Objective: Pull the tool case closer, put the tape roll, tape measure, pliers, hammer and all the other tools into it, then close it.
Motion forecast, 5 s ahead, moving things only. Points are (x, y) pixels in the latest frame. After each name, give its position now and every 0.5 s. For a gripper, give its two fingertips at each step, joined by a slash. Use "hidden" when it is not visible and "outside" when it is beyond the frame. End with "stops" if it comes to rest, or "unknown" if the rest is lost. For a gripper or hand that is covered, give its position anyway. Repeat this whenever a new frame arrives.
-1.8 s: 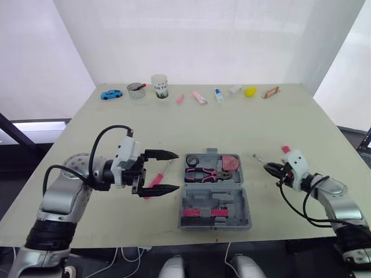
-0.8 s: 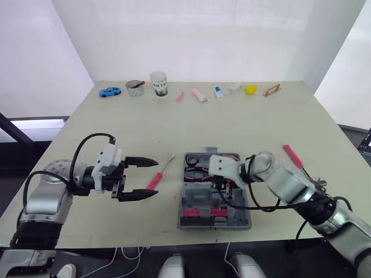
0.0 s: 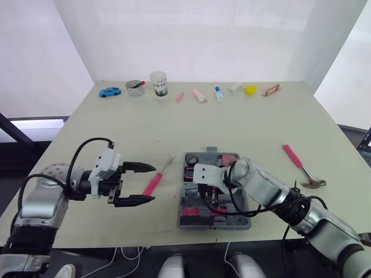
left gripper: (156, 169)/(155, 197) (156, 171)/(155, 200) (157, 169)/(156, 198) (158, 168)/(157, 196) (156, 166)/(158, 193) (146, 159)/(155, 181) (134, 167)/(146, 185) (122, 175)/(138, 190) (118, 178)/(135, 192) (148, 163)/(158, 184) (172, 155)/(177, 182)
right gripper: (201, 190)/(202, 186) (202, 190)/(203, 186) (202, 189)/(204, 186) (203, 188)/(204, 185) (206, 180)/(207, 177) (223, 156)/(227, 153) (264, 178)/(277, 177) (305, 201)/(328, 201) (335, 214)/(365, 215) (323, 192)/(348, 189) (309, 173)/(329, 169)

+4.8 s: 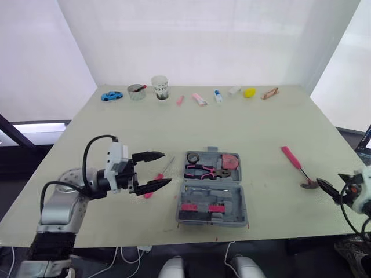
pink-handled hammer: (301, 168) (301, 168) (301, 168) (299, 168) (290, 169) (254, 171) (223, 178) (215, 194) (210, 198) stops
left gripper: (165, 154)/(172, 180) (176, 153)/(180, 181) (183, 151)/(185, 181) (183, 151)/(185, 181) (181, 152)/(182, 182) (166, 155)/(167, 185) (153, 160)/(153, 190) (148, 169)/(146, 200) (153, 169)/(150, 200) (157, 169)/(153, 200) (158, 170)/(154, 201)
right gripper: (317, 179)/(338, 174) (304, 173)/(323, 168) (296, 174)/(313, 167) (296, 174)/(307, 169) (290, 175)/(296, 171) (258, 176)/(262, 171) (231, 181)/(233, 174) (225, 195)/(227, 190) (221, 199)/(222, 193) (218, 200)/(220, 194) (215, 202)/(217, 193)

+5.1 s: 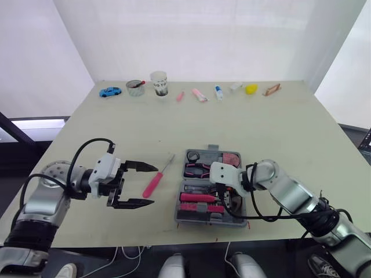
left gripper: (158, 170)/(154, 202) (160, 172)/(156, 203) (158, 170)/(157, 199) (144, 161)/(155, 180) (133, 167)/(148, 180) (126, 172)/(145, 179) (138, 172)/(160, 178) (151, 171)/(174, 177) (150, 173)/(173, 178) (161, 175)/(165, 177) (160, 172)/(164, 173)
right gripper: (215, 202)/(216, 192) (210, 198)/(211, 191) (212, 189)/(213, 185) (246, 170)/(250, 168) (278, 189)/(293, 183) (299, 201)/(321, 192) (274, 190)/(290, 172) (248, 178)/(258, 152) (246, 185)/(254, 155) stops

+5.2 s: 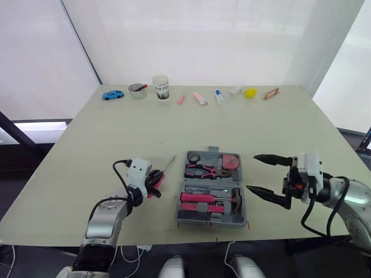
pink-handled screwdriver: (158, 178) (158, 178) (158, 178) (158, 178) (158, 178) (158, 178) (158, 178) (160, 177) (157, 172) (169, 180) (185, 190)
left gripper: (160, 170)/(163, 172) (161, 155)/(164, 158) (165, 148)/(167, 152) (164, 148)/(170, 155) (155, 157)/(173, 162) (154, 170)/(174, 173) (154, 175)/(173, 179) (158, 175)/(168, 177) (156, 169)/(163, 172) (168, 176)/(173, 181) (183, 185)/(187, 194)
right gripper: (246, 186)/(253, 157) (250, 187)/(258, 158) (254, 188)/(262, 160) (256, 190)/(264, 162) (257, 189)/(265, 161) (257, 188)/(265, 161) (257, 188)/(265, 161) (257, 187)/(265, 159) (257, 187)/(265, 159) (262, 192)/(269, 164) (268, 198)/(274, 170)

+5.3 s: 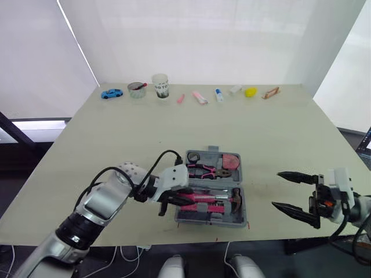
pink-handled screwdriver: (195, 197) (201, 207) (209, 214) stops
left gripper: (193, 191)/(195, 202) (200, 201)/(201, 212) (208, 209)/(209, 220) (210, 210)/(212, 220) (209, 207)/(212, 224) (210, 200)/(212, 210) (212, 205)/(213, 209) (213, 210)/(214, 213) (213, 212)/(214, 215) (194, 183)/(196, 187) (152, 174)/(162, 181)
right gripper: (271, 202)/(277, 174) (272, 206)/(275, 175) (277, 218)/(277, 186) (276, 219)/(277, 186) (276, 217)/(277, 185) (274, 216)/(276, 184) (273, 214)/(276, 183) (272, 212)/(274, 181) (271, 212)/(275, 181) (276, 197)/(286, 175) (294, 194)/(311, 180)

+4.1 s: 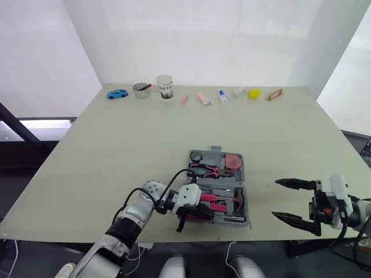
left gripper: (213, 213)/(214, 216) (189, 175)/(191, 180) (141, 176)/(154, 184) (125, 178)/(141, 186) (135, 175)/(146, 181) (149, 171)/(153, 174) (164, 171)/(165, 173) (175, 173)/(176, 174) (181, 173)/(181, 175) (183, 174)/(183, 176) (181, 176)/(181, 178)
right gripper: (271, 212)/(275, 181) (277, 193)/(289, 173) (299, 196)/(317, 183) (303, 196)/(321, 186) (293, 191)/(307, 181) (281, 186)/(286, 182) (265, 186)/(266, 184) (250, 185)/(251, 183) (240, 185)/(241, 183) (238, 185)/(239, 183) (236, 185)/(237, 183)

